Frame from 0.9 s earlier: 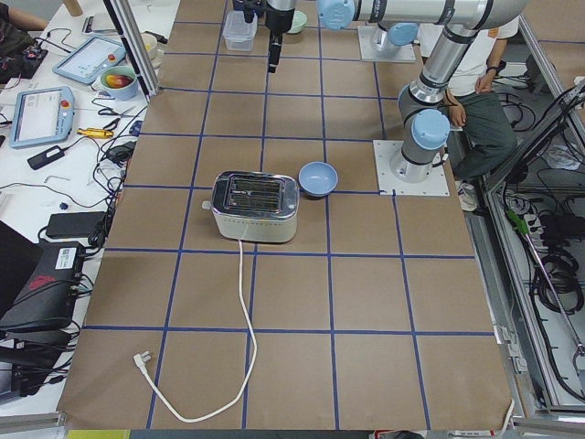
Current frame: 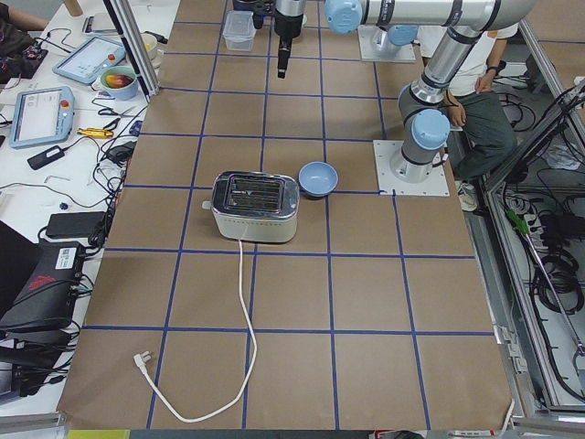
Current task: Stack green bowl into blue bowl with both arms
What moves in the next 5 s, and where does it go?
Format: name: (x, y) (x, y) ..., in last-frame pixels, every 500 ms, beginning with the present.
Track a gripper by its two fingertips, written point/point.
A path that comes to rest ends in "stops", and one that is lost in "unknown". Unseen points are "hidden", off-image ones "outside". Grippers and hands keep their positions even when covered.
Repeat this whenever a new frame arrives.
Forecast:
blue bowl: (318, 178) (318, 178) (318, 178) (318, 178) (309, 168) (291, 148) (265, 107) (260, 98) (257, 92) stops
left gripper: (281, 78)/(282, 75) (300, 126)/(300, 122) (315, 163)/(315, 158) (316, 167)/(316, 162) (309, 158)/(310, 155) (293, 138)/(294, 134) (266, 96)/(267, 93) (262, 87)/(263, 83) (260, 80)/(261, 77) (248, 72)/(249, 68) (238, 64)/(239, 61)

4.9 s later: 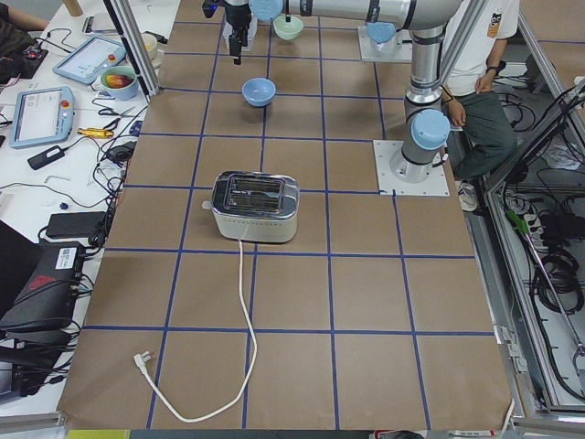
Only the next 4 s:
green bowl: (288, 27) (275, 43) (265, 58) (260, 71) (260, 78) (259, 85) stops
left gripper: (237, 65)/(238, 61) (245, 60)/(246, 57) (252, 64)/(252, 61) (256, 68)/(257, 64) (257, 69)/(258, 65) stops
right gripper: (288, 22)/(288, 18) (278, 38)/(278, 34) (270, 53)/(270, 49) (265, 63)/(265, 59) (264, 64)/(265, 60) (264, 65)/(264, 61) (263, 63)/(264, 58) (263, 56)/(264, 53) (264, 51)/(265, 48)

